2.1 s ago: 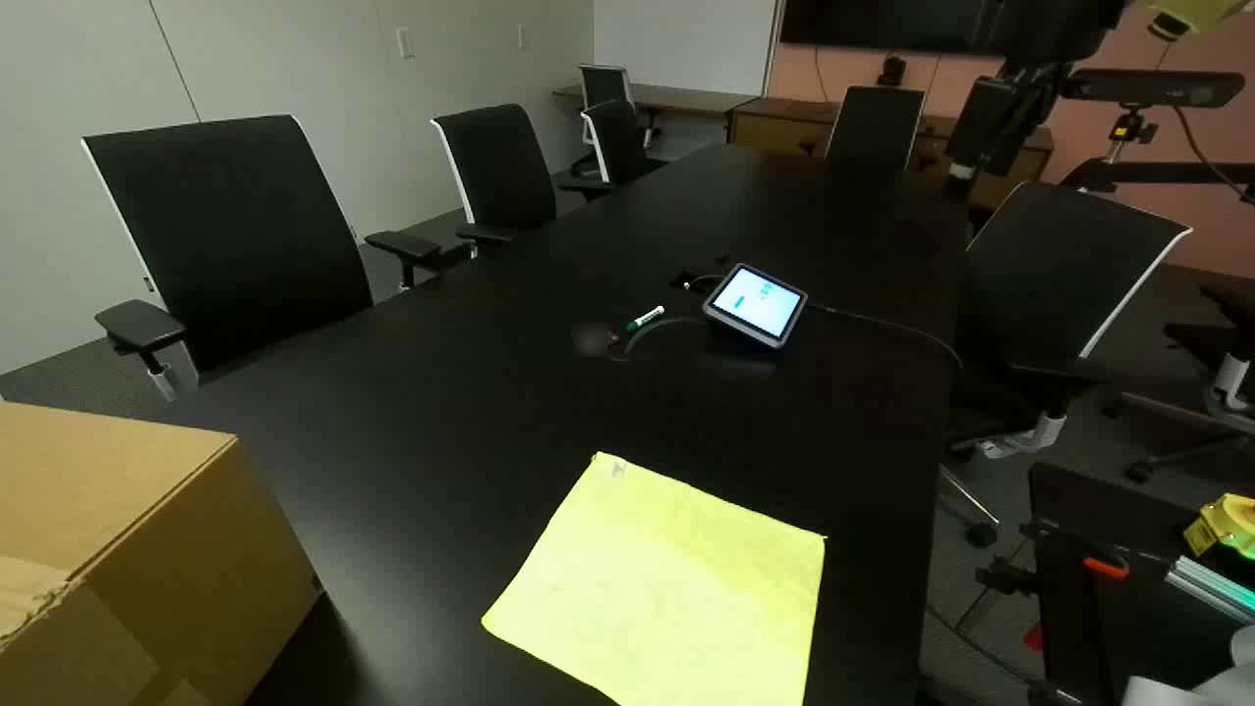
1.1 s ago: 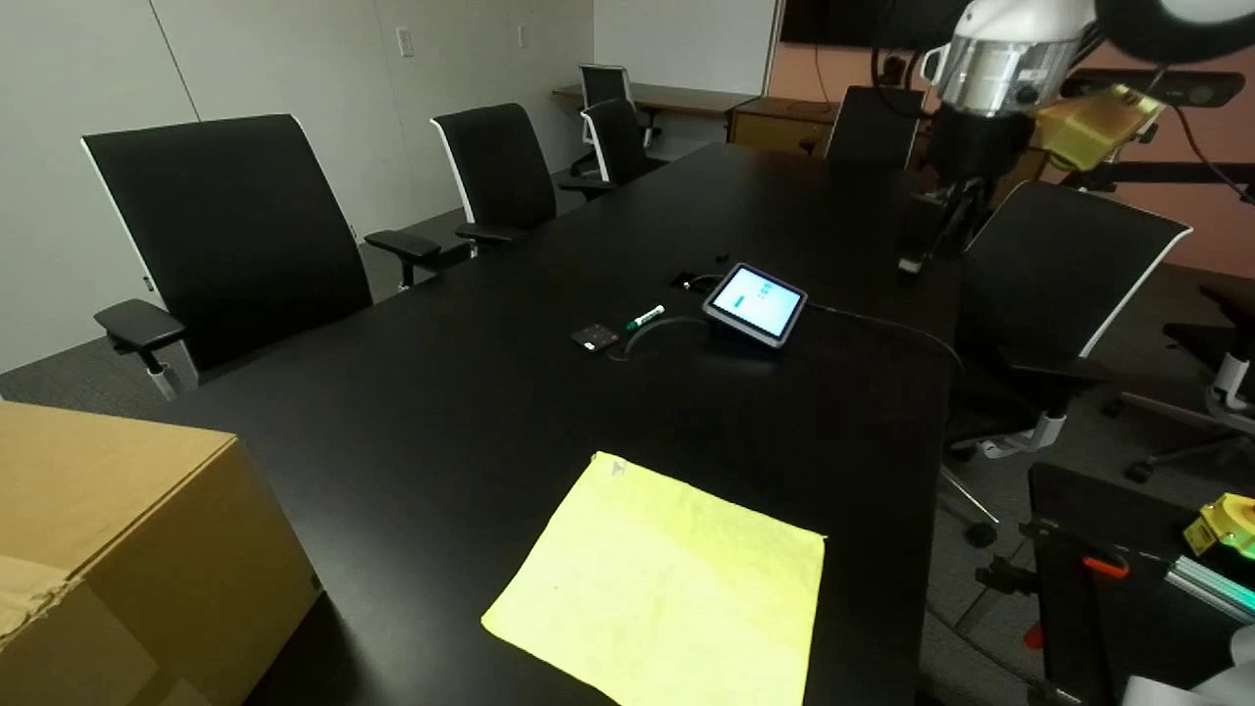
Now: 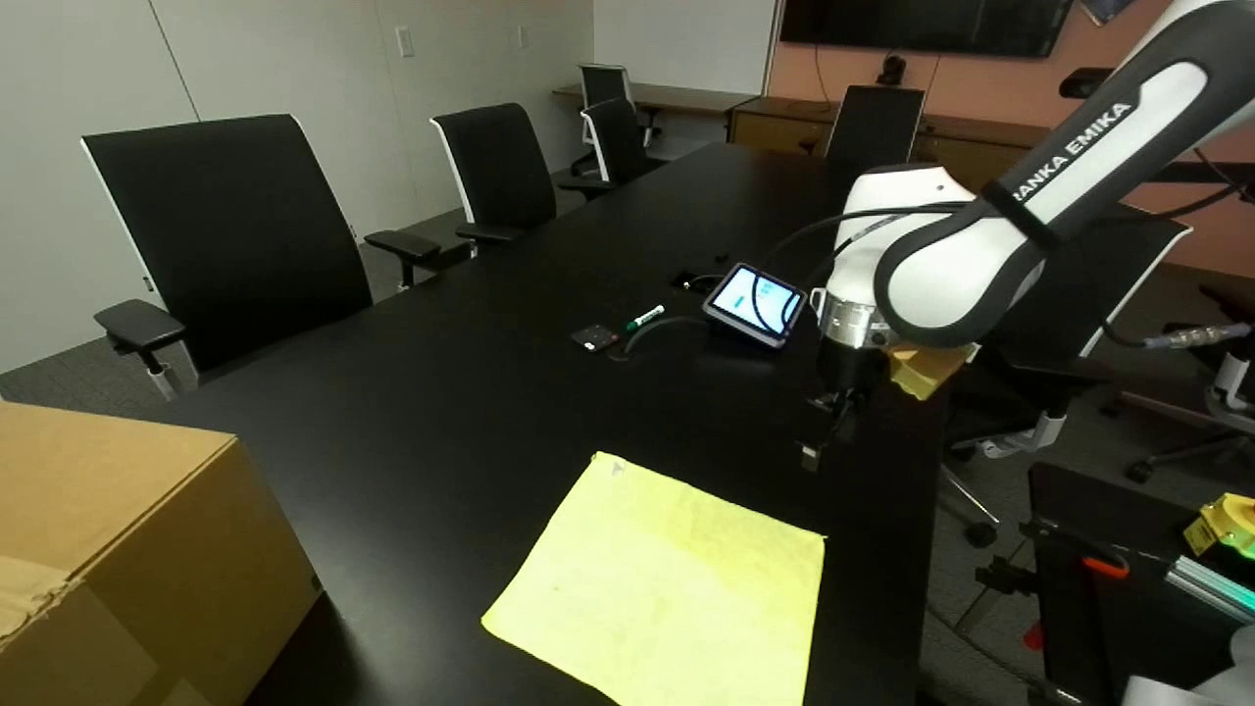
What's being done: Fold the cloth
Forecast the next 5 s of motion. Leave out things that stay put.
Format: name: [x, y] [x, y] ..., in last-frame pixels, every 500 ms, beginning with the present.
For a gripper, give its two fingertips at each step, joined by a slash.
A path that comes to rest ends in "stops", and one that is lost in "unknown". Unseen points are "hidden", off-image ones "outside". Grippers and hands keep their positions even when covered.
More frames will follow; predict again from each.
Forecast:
gripper: [843, 439]/[813, 467] [826, 485]/[794, 514] [828, 516]/[794, 544] [820, 528]/[786, 557] [812, 524]/[778, 551] [814, 527]/[780, 554] [819, 535]/[785, 563] [813, 540]/[788, 560] [797, 542]/[788, 550] [782, 535]/[780, 536] [762, 513]/[761, 514]

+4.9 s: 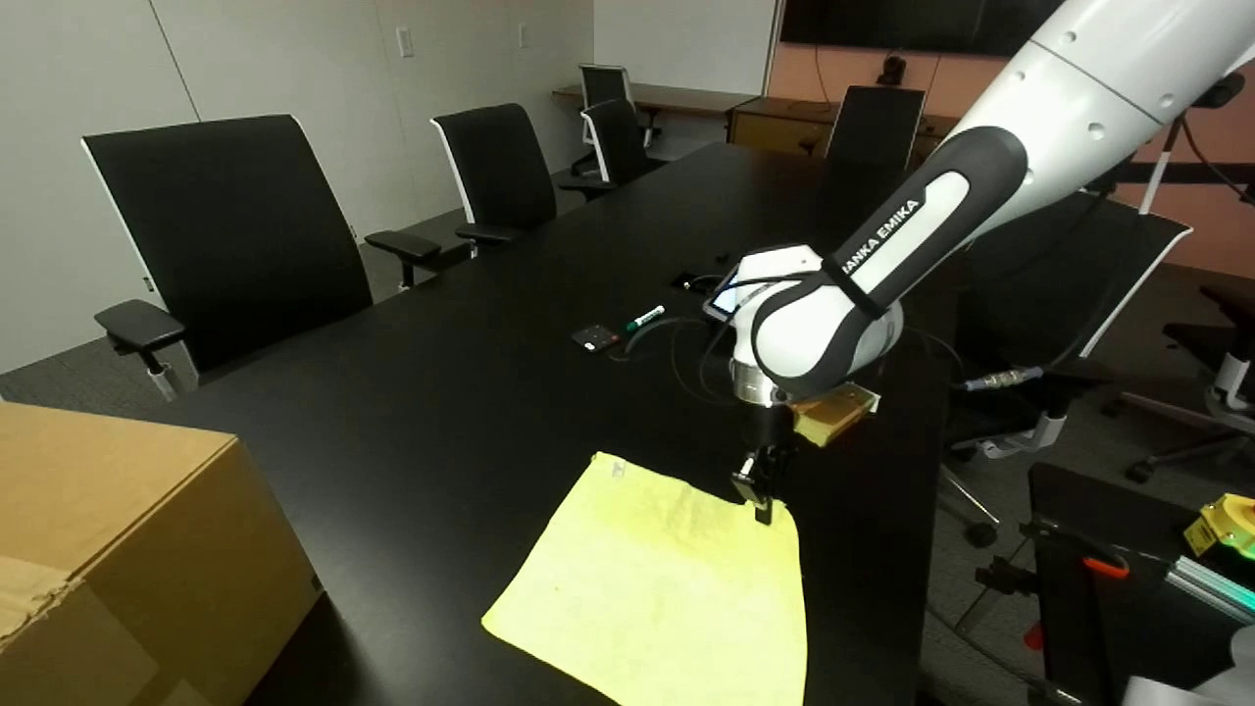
yellow cloth: [667, 590] [659, 586] [648, 584] [638, 583] [630, 581] [622, 579] stops
gripper: [766, 518]/[765, 520] [741, 480]/[740, 481] [703, 479]/[702, 480] [661, 457]/[660, 458] [633, 453]/[632, 454] [620, 435]/[603, 441] [635, 409]/[588, 427] [670, 380]/[628, 412] [682, 375]/[660, 417] [694, 399]/[690, 448] [748, 449]/[761, 499]

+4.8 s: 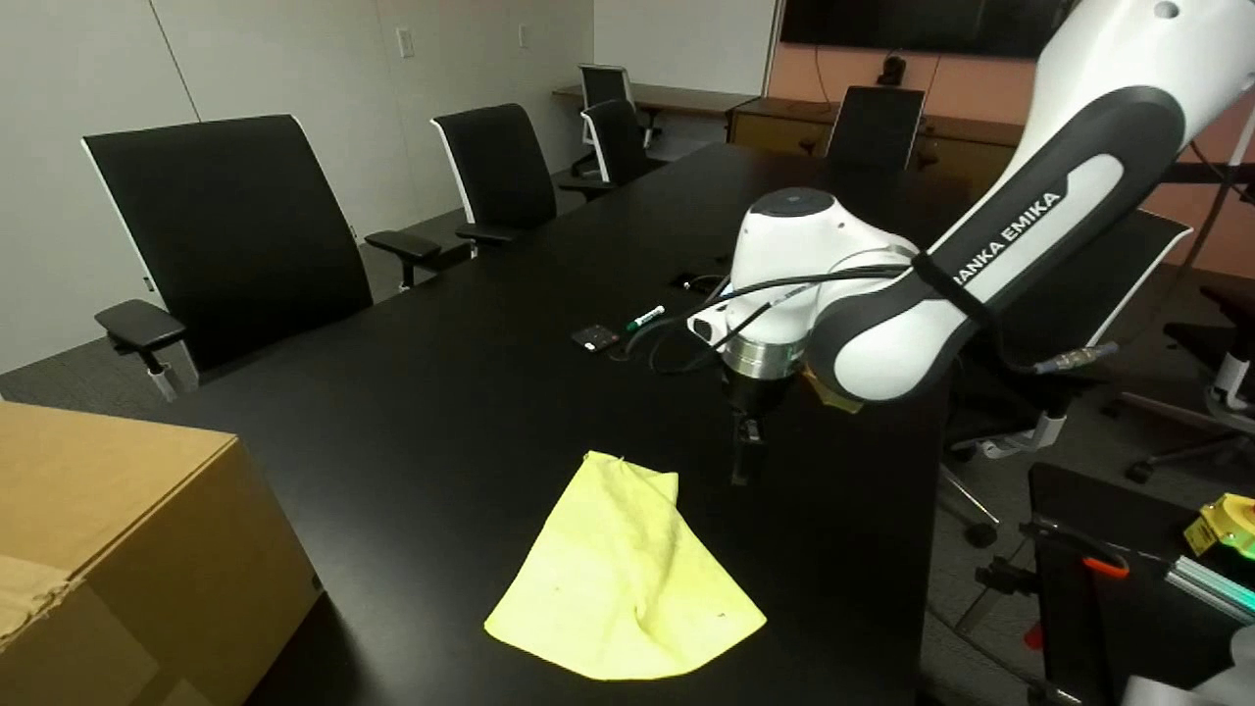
gripper: [733, 429]/[737, 479] [737, 464]/[766, 514] [706, 492]/[756, 537] [702, 488]/[736, 541] [714, 517]/[746, 575] [713, 571]/[754, 637] [725, 622]/[780, 687] [731, 617]/[787, 678] [727, 598]/[779, 657] stops

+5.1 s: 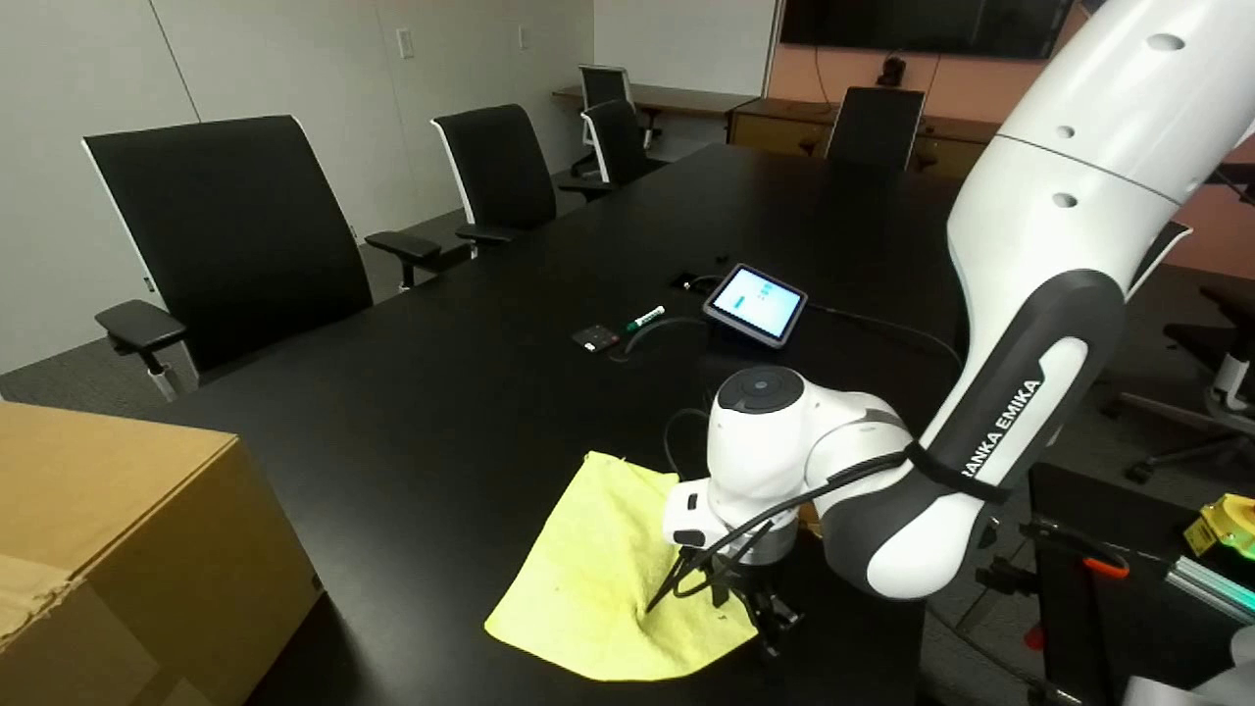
yellow cloth: [620, 578] [621, 582] [617, 581] [612, 578] [606, 575] [597, 570] stops
gripper: [719, 604]/[765, 653] [727, 621]/[744, 639] [732, 624]/[738, 630] [724, 593]/[728, 597] [674, 541]/[676, 543] [577, 520]/[580, 523] [516, 552]/[519, 555] [515, 491]/[541, 524] [583, 380]/[602, 436] [688, 337]/[689, 390] [790, 313]/[775, 361]

